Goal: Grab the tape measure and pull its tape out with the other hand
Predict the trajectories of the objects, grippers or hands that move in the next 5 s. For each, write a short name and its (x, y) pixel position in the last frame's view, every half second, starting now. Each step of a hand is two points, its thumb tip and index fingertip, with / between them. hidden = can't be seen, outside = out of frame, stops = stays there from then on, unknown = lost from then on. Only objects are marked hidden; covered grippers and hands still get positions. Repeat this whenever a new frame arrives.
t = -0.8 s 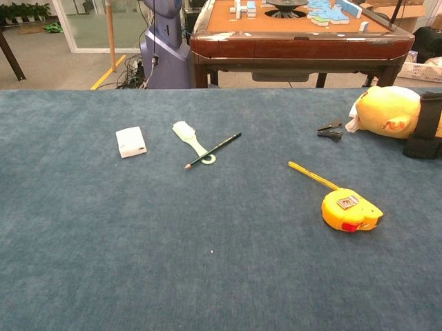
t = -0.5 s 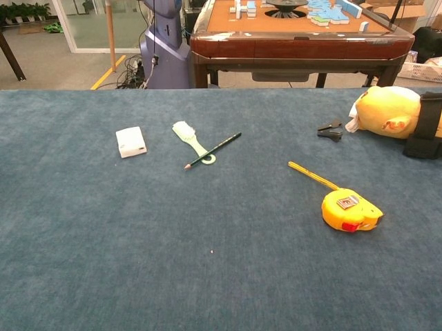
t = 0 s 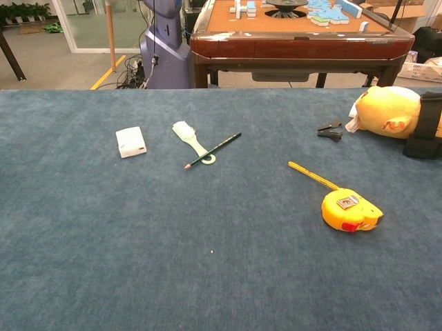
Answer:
yellow tape measure: (349, 210) (349, 210) (349, 210) (326, 211) (296, 201) (278, 194) (278, 194) (278, 194) (266, 180) (238, 143) (206, 130)
left robot hand: outside outside outside outside outside outside outside outside outside (20, 133)/(29, 78) (63, 132)/(63, 79)
right robot hand: outside (415, 201)/(372, 128) (389, 205)/(347, 136) (352, 214)/(308, 147) (304, 214)/(267, 146) (280, 214)/(250, 153) (287, 216)/(261, 169) (285, 213)/(264, 175) (271, 199)/(254, 162) (241, 163)/(230, 126) (209, 150)/(203, 112)

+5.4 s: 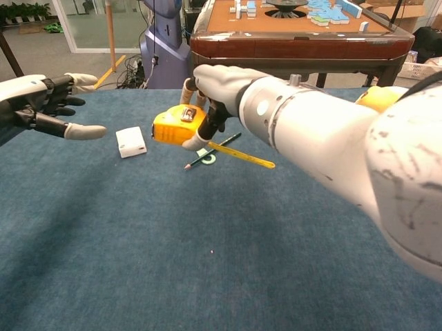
yellow tape measure: (180, 126) (170, 131) (159, 132) (153, 136) (155, 138) (159, 138) (163, 139) (171, 139) (179, 140) (203, 141) (256, 143)
left robot hand: (106, 130)/(97, 80) (125, 132)/(112, 82) (139, 139)/(124, 89) (141, 143)/(125, 94) (136, 145)/(118, 98) (123, 139)/(110, 99) (108, 128)/(103, 101) (99, 127)/(97, 120) (94, 130)/(92, 125) (81, 123)/(79, 117) (47, 112)/(45, 107)
right robot hand: (183, 145)/(182, 108) (171, 150)/(175, 113) (159, 152)/(165, 115) (153, 156)/(160, 119) (156, 158)/(162, 120) (160, 157)/(166, 121) (164, 158)/(170, 121) (172, 157)/(177, 122) (181, 159)/(184, 124) (205, 159)/(207, 124) (258, 161)/(255, 125)

